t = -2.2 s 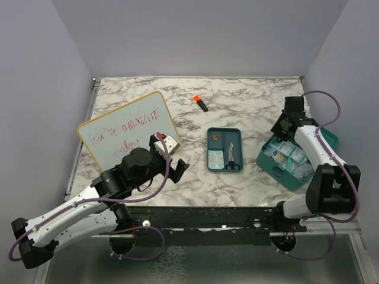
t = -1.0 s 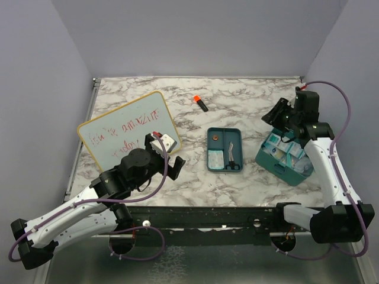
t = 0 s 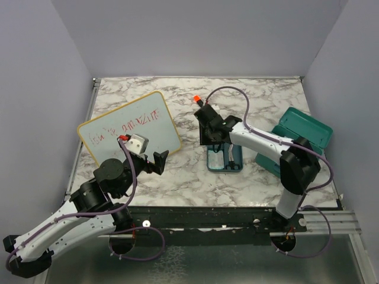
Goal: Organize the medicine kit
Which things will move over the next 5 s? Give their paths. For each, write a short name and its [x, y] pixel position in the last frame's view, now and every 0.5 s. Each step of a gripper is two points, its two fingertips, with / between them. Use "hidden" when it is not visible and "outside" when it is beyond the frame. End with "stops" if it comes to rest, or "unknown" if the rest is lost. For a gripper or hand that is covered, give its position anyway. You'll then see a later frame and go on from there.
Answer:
teal divided tray with scissors: [224, 150] [224, 149] [223, 149] [224, 149] [225, 149] [226, 149] [226, 149] [229, 145] [231, 136] [234, 126] [244, 125]
robot's right gripper: [203, 142]/[209, 141] [202, 141]/[207, 141] [202, 139]/[207, 138] [204, 139]/[210, 138] [206, 139]/[211, 138] [206, 140]/[211, 139] [208, 140]/[211, 139] [212, 141]/[212, 141] [214, 136]/[214, 136] [214, 128]/[214, 128] [215, 118]/[215, 118]

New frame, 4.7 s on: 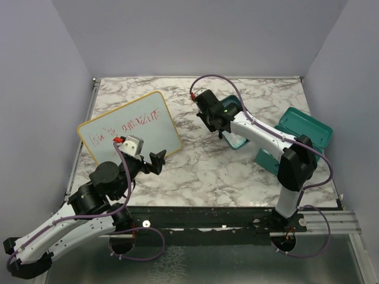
teal divided tray with scissors: [235, 122] [250, 127] [266, 132] [281, 137] [285, 142] [288, 147] [291, 151] [290, 151] [288, 153] stops
robot's right gripper: [214, 123]/[214, 123] [221, 119]/[221, 119] [238, 143]/[238, 143] [256, 146]/[256, 146] [265, 155]/[265, 155] [271, 155]/[271, 155] [276, 155]/[276, 155] [274, 155]/[274, 155] [273, 155]/[274, 154] [272, 155]/[274, 151] [268, 148]/[272, 141]

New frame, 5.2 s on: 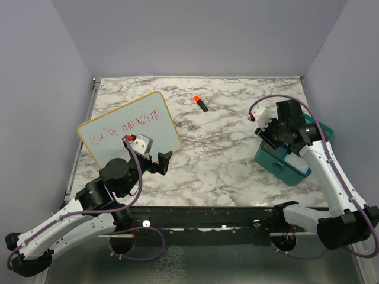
robot's left gripper: [150, 140]/[172, 151] [149, 140]/[170, 151] [150, 140]/[172, 152] [151, 141]/[172, 152] [152, 141]/[173, 152] [172, 140]/[192, 152] [217, 128]/[233, 136] [245, 129]/[256, 135] [255, 135]/[264, 140] [262, 138]/[265, 140] [263, 139]/[265, 141]
robot's right gripper: [267, 141]/[271, 135] [276, 132]/[283, 128] [290, 145]/[295, 143] [287, 151]/[292, 149] [282, 144]/[288, 141] [281, 130]/[288, 128] [276, 116]/[288, 116] [276, 110]/[294, 114] [280, 109]/[298, 113] [285, 108]/[303, 113] [284, 111]/[302, 116]

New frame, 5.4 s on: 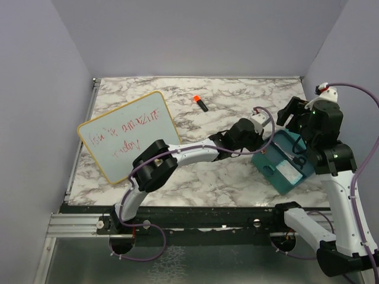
teal divided tray with scissors: [282, 160] [268, 151] [253, 141] [251, 139] [251, 139] [251, 139] [251, 139] [250, 139] [249, 139] [247, 139] [246, 140]
teal medicine box with hinged lid: [289, 153] [274, 144] [258, 136] [255, 134] [255, 134] [256, 133] [257, 129] [257, 127] [256, 127] [254, 128] [254, 129]
robot's left gripper: [261, 140]/[261, 140] [243, 135]/[243, 135] [224, 128]/[225, 129] [222, 123]/[232, 127] [221, 127]/[231, 134] [217, 133]/[225, 137] [217, 139]/[224, 143] [218, 141]/[224, 144] [218, 141]/[225, 145] [219, 144]/[225, 147] [219, 145]/[226, 149]
robot's right gripper: [281, 111]/[298, 117] [273, 115]/[289, 121] [269, 119]/[285, 126] [281, 124]/[289, 138] [278, 119]/[283, 133] [278, 119]/[283, 131] [276, 120]/[282, 129] [276, 117]/[283, 124] [277, 114]/[283, 121] [277, 114]/[283, 120] [275, 119]/[282, 125]

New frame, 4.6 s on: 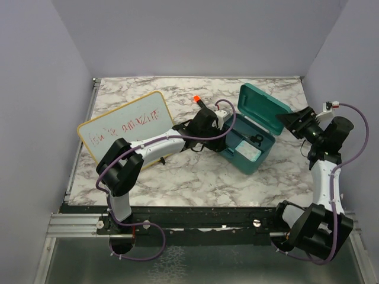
teal medicine box with hinged lid: [254, 128] [254, 130] [254, 130] [253, 130] [255, 132] [252, 134] [250, 135] [248, 138] [244, 143] stops
robot's left gripper: [219, 144]/[226, 148] [219, 146]/[226, 149] [219, 146]/[225, 149] [218, 147]/[224, 150] [219, 147]/[225, 150] [220, 148]/[226, 152] [219, 150]/[225, 154] [214, 150]/[221, 153] [206, 143]/[216, 146] [207, 128]/[220, 134] [206, 132]/[219, 139]
robot's right gripper: [276, 115]/[282, 122] [275, 119]/[282, 125] [274, 119]/[281, 125] [274, 117]/[281, 125] [274, 120]/[283, 125] [268, 120]/[282, 117] [263, 136]/[278, 126] [264, 146]/[279, 136] [262, 151]/[275, 138] [272, 121]/[281, 123] [265, 131]/[265, 131]

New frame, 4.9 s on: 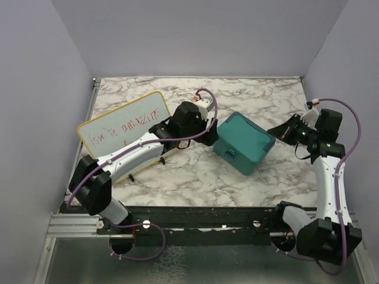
robot's left gripper: [205, 131]/[219, 138] [209, 148]/[218, 152] [214, 157]/[220, 159] [219, 157]/[225, 158] [222, 158]/[227, 159] [223, 158]/[229, 158] [225, 158]/[237, 156] [232, 160]/[244, 159] [238, 159]/[249, 158] [230, 158]/[241, 154] [233, 154]/[243, 152]
robot's right gripper: [268, 131]/[268, 131] [244, 136]/[244, 136] [241, 140]/[241, 140] stops

